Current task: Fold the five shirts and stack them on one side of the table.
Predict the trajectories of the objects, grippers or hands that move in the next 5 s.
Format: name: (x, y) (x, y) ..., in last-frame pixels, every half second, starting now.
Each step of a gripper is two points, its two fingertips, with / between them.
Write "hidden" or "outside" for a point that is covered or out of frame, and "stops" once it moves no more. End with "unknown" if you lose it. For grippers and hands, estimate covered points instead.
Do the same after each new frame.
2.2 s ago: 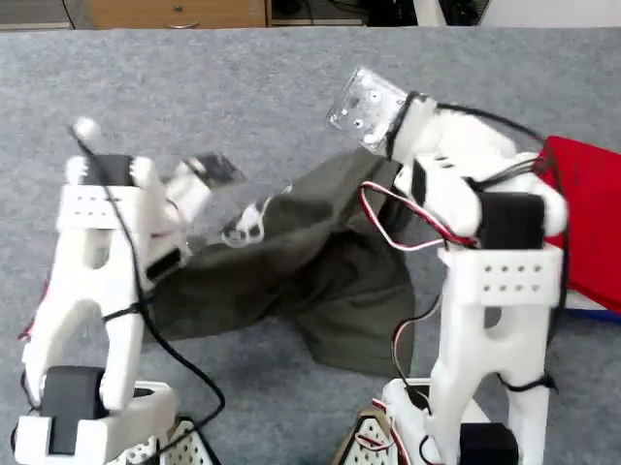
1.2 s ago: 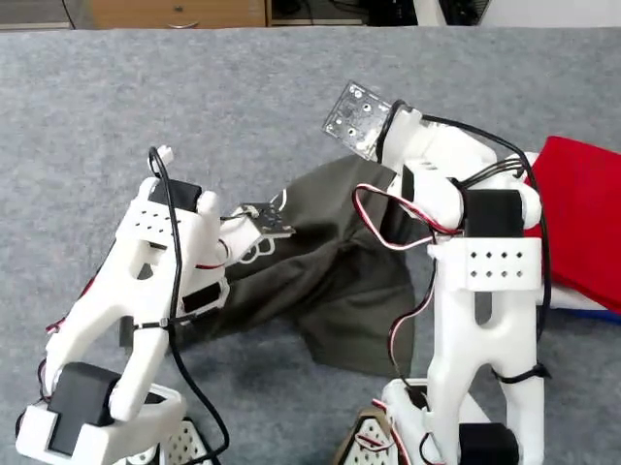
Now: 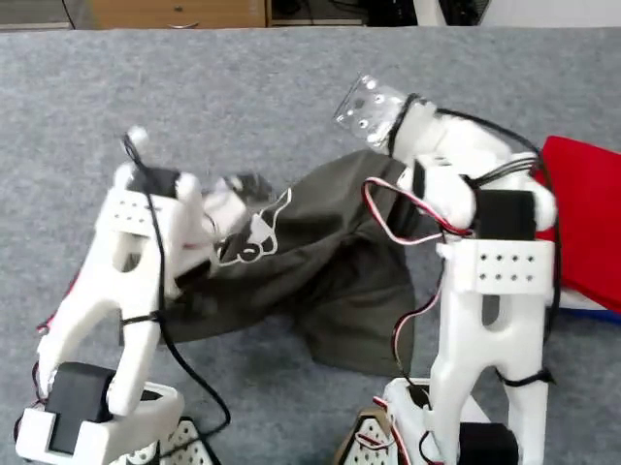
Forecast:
olive green printed T-shirt: (296, 268) (296, 225) (319, 163) (319, 145) (315, 165) (315, 228) (286, 242) (282, 229) (274, 187) (273, 201) (272, 216)
left gripper: (188, 284)/(193, 288) (140, 141)/(146, 146) (43, 36)/(51, 40) (14, 31)/(22, 35) (6, 64)/(14, 68) (2, 121)/(9, 127) (79, 171)/(85, 177) (104, 125)/(111, 130) (114, 72)/(121, 76) (112, 110)/(118, 114) (110, 148)/(116, 153)
right gripper: (396, 215)/(400, 222) (465, 83)/(472, 81) (564, 38)/(575, 37) (599, 21)/(609, 22) (610, 46)/(619, 48) (611, 131)/(619, 134) (515, 62)/(523, 59) (444, 60)/(452, 57) (434, 31)/(442, 30) (422, 71)/(428, 73) (410, 112)/(415, 116)

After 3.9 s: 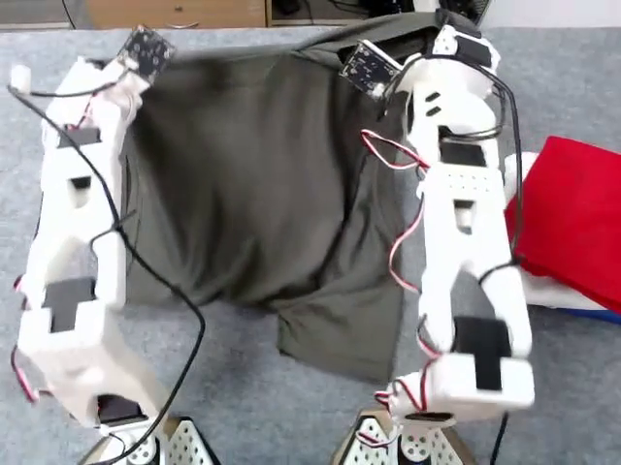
olive green printed T-shirt: (275, 184) (274, 199) (273, 213) (269, 220) (261, 180) (272, 101) (285, 95) (254, 184) (248, 238) (251, 207) (252, 162)
left gripper: (115, 64)/(121, 69) (112, 102)/(119, 107) (110, 140)/(116, 145) (105, 158)/(111, 164) (79, 90)/(85, 96) (34, 9)/(42, 15) (15, 13)/(23, 19) (19, 53)/(27, 59) (80, 144)/(86, 149) (113, 85)/(119, 90) (106, 33)/(113, 38)
right gripper: (437, 23)/(444, 21) (424, 63)/(431, 64) (412, 104)/(417, 107) (404, 128)/(408, 134) (427, 80)/(433, 84) (522, 4)/(533, 3) (586, 5)/(599, 5) (548, 19)/(559, 17) (387, 92)/(392, 97) (391, 52)/(397, 55) (422, 18)/(430, 16)

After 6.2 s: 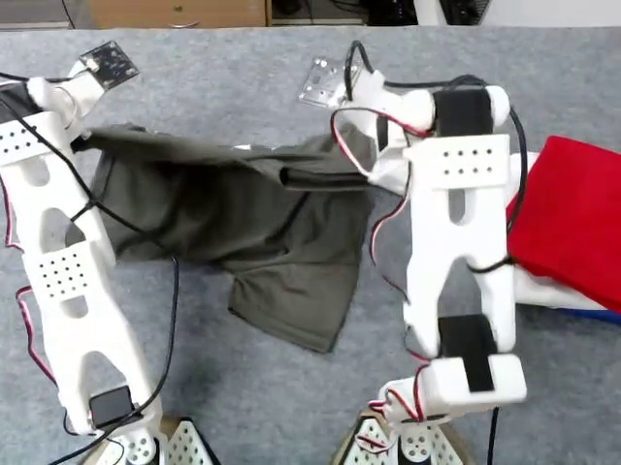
olive green printed T-shirt: (243, 219) (236, 223) (231, 226) (228, 226) (226, 226) (226, 226) (226, 226) (227, 227) stops
left gripper: (75, 142)/(80, 147) (76, 169)/(81, 174) (76, 192)/(81, 196) (69, 196)/(74, 201) (66, 201)/(70, 208) (58, 173)/(62, 192) (61, 159)/(65, 183) (59, 157)/(66, 178) (55, 158)/(66, 172) (50, 159)/(66, 167) (86, 193)/(100, 198)
right gripper: (364, 171)/(368, 176) (355, 226)/(358, 232) (347, 270)/(350, 276) (342, 270)/(345, 276) (321, 290)/(327, 297) (319, 284)/(331, 297) (306, 288)/(321, 300) (306, 269)/(321, 277) (309, 244)/(324, 248) (312, 219)/(328, 219) (320, 191)/(333, 190)

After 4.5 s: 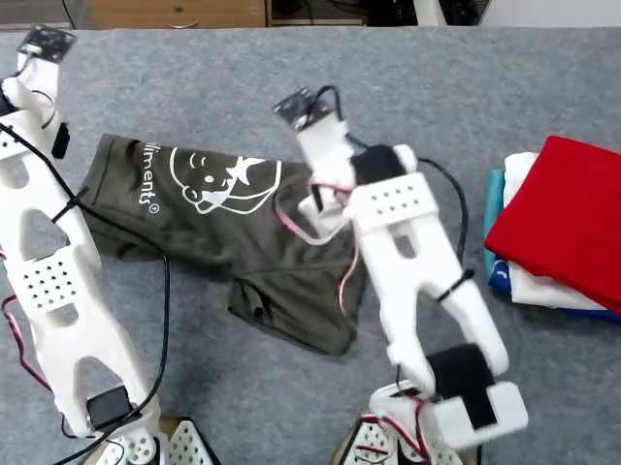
left gripper: (50, 159)/(66, 167) (86, 193)/(100, 198) (98, 222)/(110, 226) (83, 222)/(96, 225) (70, 176)/(84, 180) (107, 174)/(119, 176) (99, 160)/(112, 162) (90, 146)/(105, 148) (91, 126)/(106, 129) (149, 187)/(160, 198) (221, 289)/(227, 307)
right gripper: (312, 219)/(328, 219) (320, 191)/(333, 190) (340, 184)/(352, 182) (350, 177)/(362, 175) (312, 163)/(326, 159) (336, 176)/(348, 173) (348, 157)/(362, 154) (361, 138)/(375, 135) (395, 126)/(410, 124) (464, 181)/(481, 182) (491, 265)/(509, 267)

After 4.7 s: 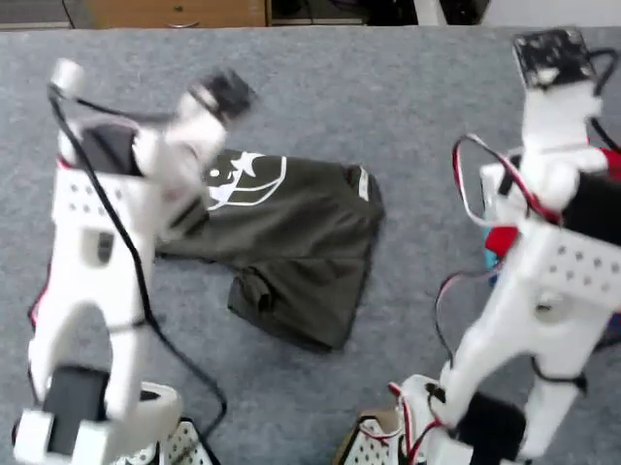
olive green printed T-shirt: (234, 226) (234, 226) (234, 226) (234, 226) (234, 226) (232, 223) (230, 217) (225, 208) stops
left gripper: (177, 221)/(186, 234) (250, 334)/(254, 355) (283, 335)/(286, 358) (287, 337)/(289, 352) (290, 339)/(292, 346) (290, 320)/(291, 326) (300, 274)/(302, 280) (310, 222)/(312, 227) (307, 214)/(311, 229) (307, 198)/(313, 217) (293, 234)/(297, 254)
right gripper: (493, 208)/(510, 210) (490, 302)/(507, 304) (487, 304)/(505, 304) stops

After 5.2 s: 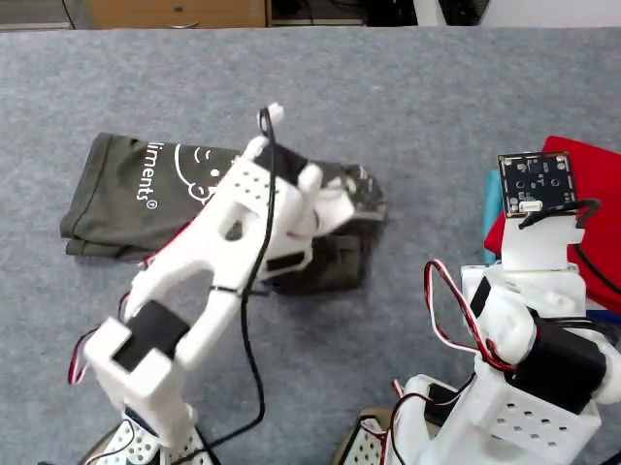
left gripper: (285, 254)/(288, 275) (279, 267)/(281, 274) (275, 227)/(278, 232) (282, 223)/(285, 231) (289, 224)/(293, 235) (267, 200)/(274, 212) (248, 210)/(256, 221) (258, 218)/(266, 230) (268, 213)/(275, 225) (276, 203)/(283, 215) (247, 215)/(255, 225)
right gripper: (484, 306)/(502, 306) (484, 306)/(502, 306) (484, 306)/(502, 306) (483, 307)/(501, 307) (482, 307)/(500, 307) (472, 300)/(489, 299) (446, 282)/(464, 279) (439, 275)/(456, 272) (446, 276)/(463, 274) (454, 277)/(472, 275) (454, 277)/(472, 275)

